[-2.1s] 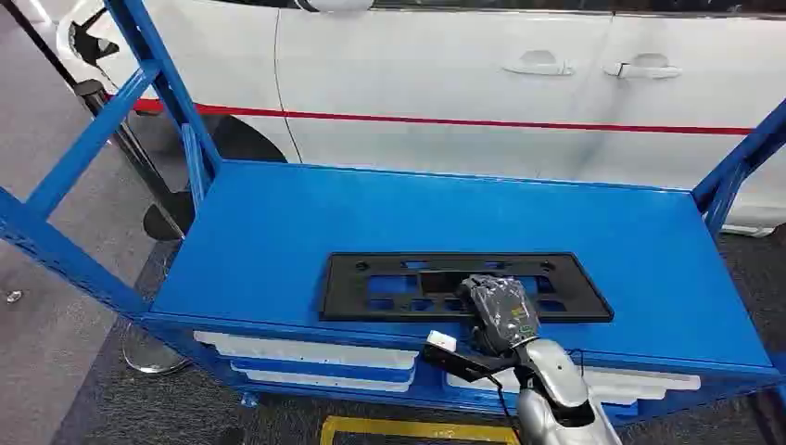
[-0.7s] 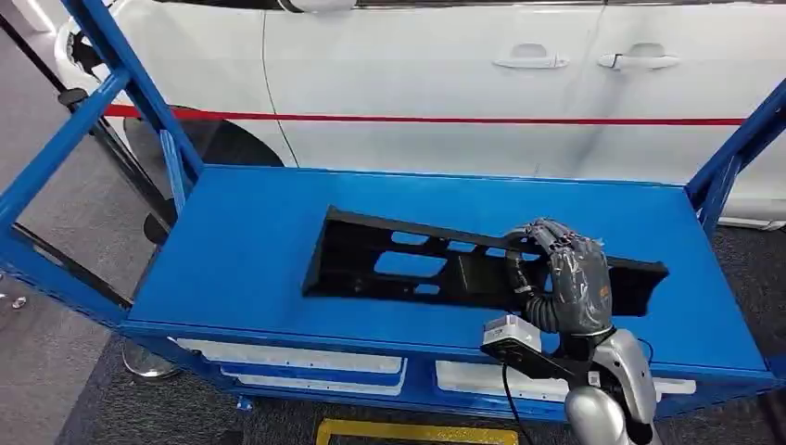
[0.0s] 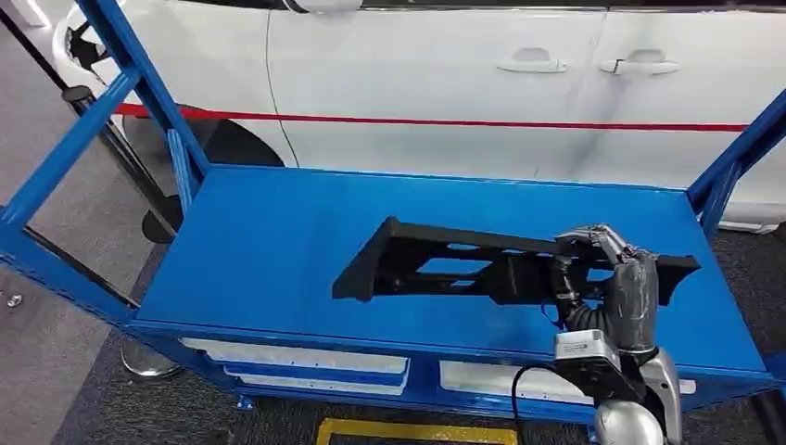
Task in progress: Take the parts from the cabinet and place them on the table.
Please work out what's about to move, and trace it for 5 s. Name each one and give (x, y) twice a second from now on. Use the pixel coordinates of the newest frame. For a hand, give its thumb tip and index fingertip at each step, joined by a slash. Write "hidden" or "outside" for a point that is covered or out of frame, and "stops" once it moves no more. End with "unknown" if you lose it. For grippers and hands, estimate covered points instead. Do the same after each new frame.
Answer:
black plastic license plate bracket: (513, 267) (526, 257) (522, 250) (521, 251) (521, 252) (519, 252) (518, 256) (515, 258) stops
right robot hand: (560, 261)/(555, 240) (575, 259)/(571, 237) (587, 258)/(582, 238) (584, 255)/(579, 236) (580, 253)/(577, 234) (578, 252)/(574, 232) (577, 257)/(573, 237) (575, 259)/(570, 240) (574, 261)/(569, 242) (574, 255)/(570, 237) (574, 254)/(570, 235)

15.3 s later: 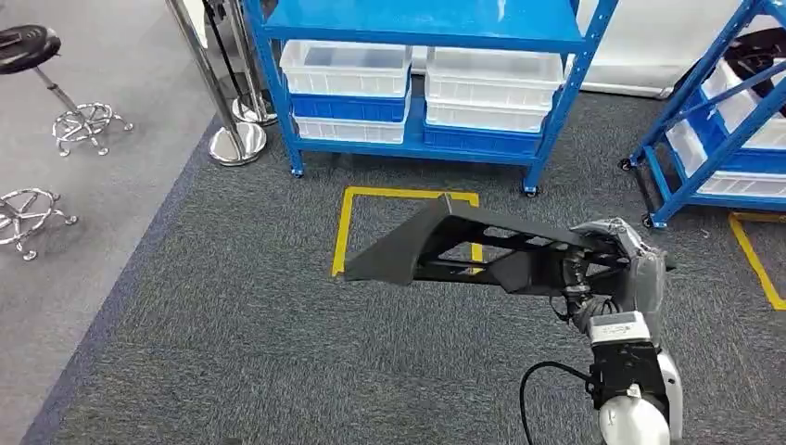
black plastic license plate bracket: (508, 251) (505, 250) (502, 249) (505, 248) (510, 248) (515, 248) (516, 244) (521, 247) (536, 248) (544, 248) (559, 248)
right robot hand: (572, 252)/(570, 230) (568, 253)/(565, 230) (563, 253)/(561, 230) (564, 252)/(561, 229) (565, 251)/(562, 228) (566, 250)/(564, 226) (567, 250)/(564, 226) (569, 250)/(567, 227) (574, 248)/(570, 226) (581, 246)/(577, 224) (591, 247)/(588, 224)
human hand on the left: outside outside outside outside outside outside outside outside (780, 136)/(772, 135) (688, 92)/(679, 91) (592, 63)/(585, 63)

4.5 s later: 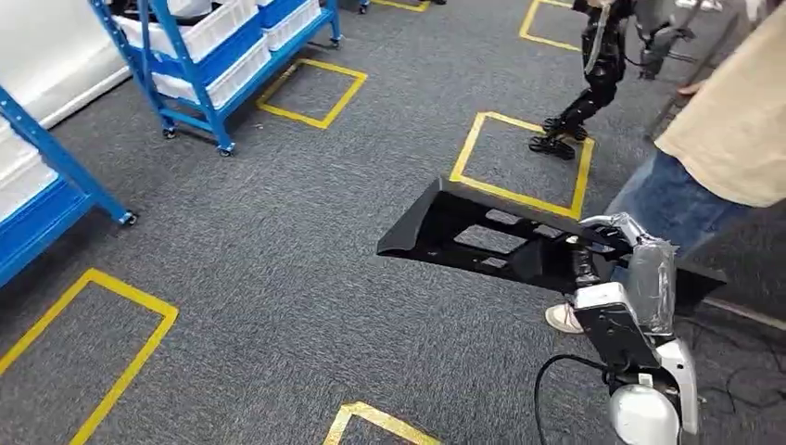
black plastic license plate bracket: (544, 248) (559, 248) (561, 252) (569, 254) (591, 254) (615, 261) (639, 265) (663, 266) (691, 269) (736, 276) (737, 278)
right robot hand: (581, 246)/(577, 224) (591, 247)/(588, 224) (596, 253)/(593, 230) (601, 251)/(598, 229) (618, 252)/(617, 231) (645, 254)/(644, 235) (674, 260)/(674, 243) (702, 267)/(704, 251) (732, 274)/(736, 259) (770, 282)/(776, 266) outside
human hand on the left: (688, 92)/(679, 91) (592, 63)/(585, 63) outside outside outside outside outside outside outside outside outside

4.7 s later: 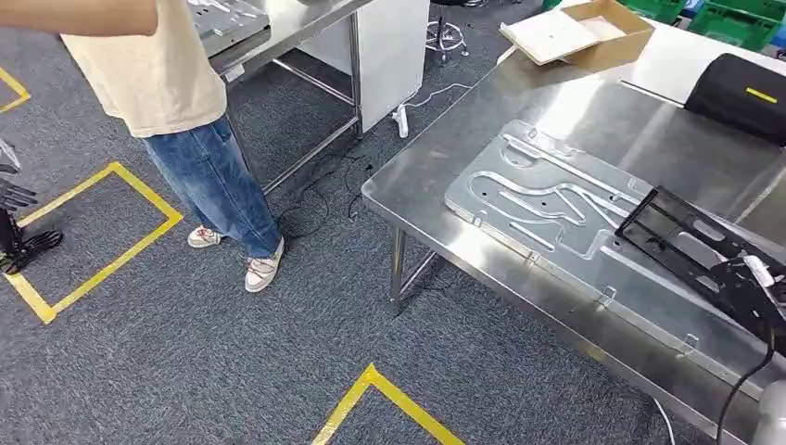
black plastic license plate bracket: (741, 280) (735, 276) (734, 274) (739, 276) (744, 277) (746, 273) (749, 272) (743, 268) (741, 266) (741, 267) (732, 263)
human hand on the left: outside outside outside outside (55, 38)/(48, 43) (57, 42)/(51, 48) (61, 38)/(55, 46) (59, 42)/(52, 50) (72, 61)/(62, 69) (91, 81)/(76, 91) (88, 95)/(69, 110)

